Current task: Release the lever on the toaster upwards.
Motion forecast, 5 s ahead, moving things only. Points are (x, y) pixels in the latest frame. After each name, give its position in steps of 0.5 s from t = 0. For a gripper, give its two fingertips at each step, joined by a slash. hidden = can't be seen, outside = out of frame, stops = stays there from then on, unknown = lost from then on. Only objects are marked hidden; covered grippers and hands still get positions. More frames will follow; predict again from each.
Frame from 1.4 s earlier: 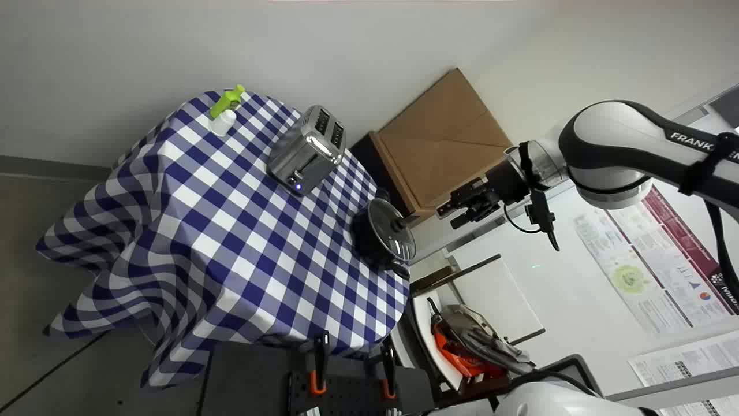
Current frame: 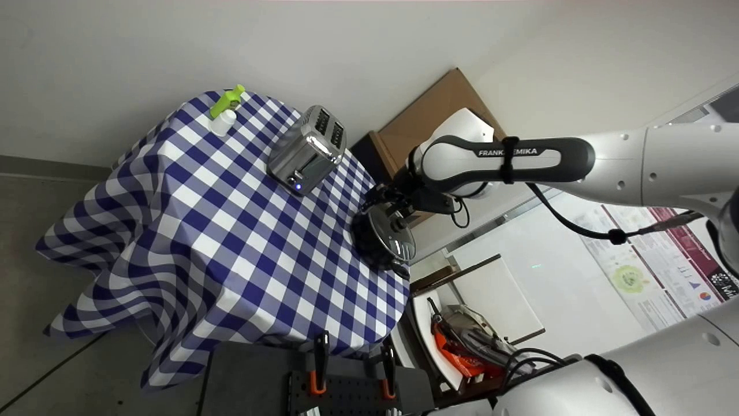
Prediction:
black toaster lever: (298, 174) (298, 174) (298, 174) (298, 174) (298, 174) (298, 174) (298, 174) (306, 166) (312, 158) stops
gripper: (386, 214)/(363, 211) (365, 202)/(342, 201) (343, 194)/(319, 193) (330, 188)/(306, 189) (328, 188)/(303, 188) (326, 190)/(301, 190) (325, 191)/(300, 191) (323, 189)/(298, 188) (320, 190)/(295, 188) (342, 203)/(318, 196) (373, 217)/(352, 204)

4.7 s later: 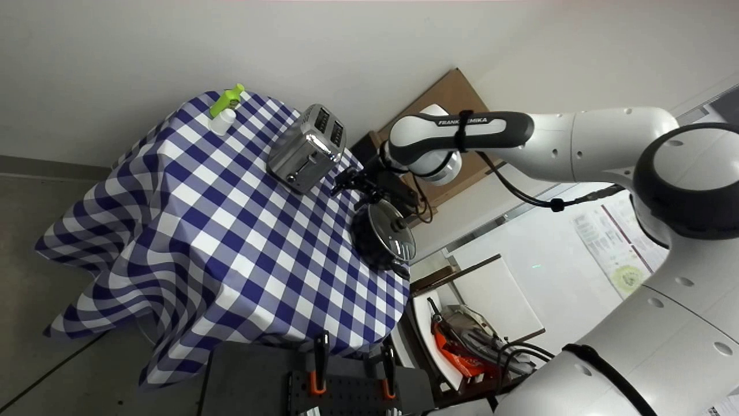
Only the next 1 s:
gripper: (355, 209)/(332, 198) (395, 226)/(376, 212) (430, 232)/(411, 219)

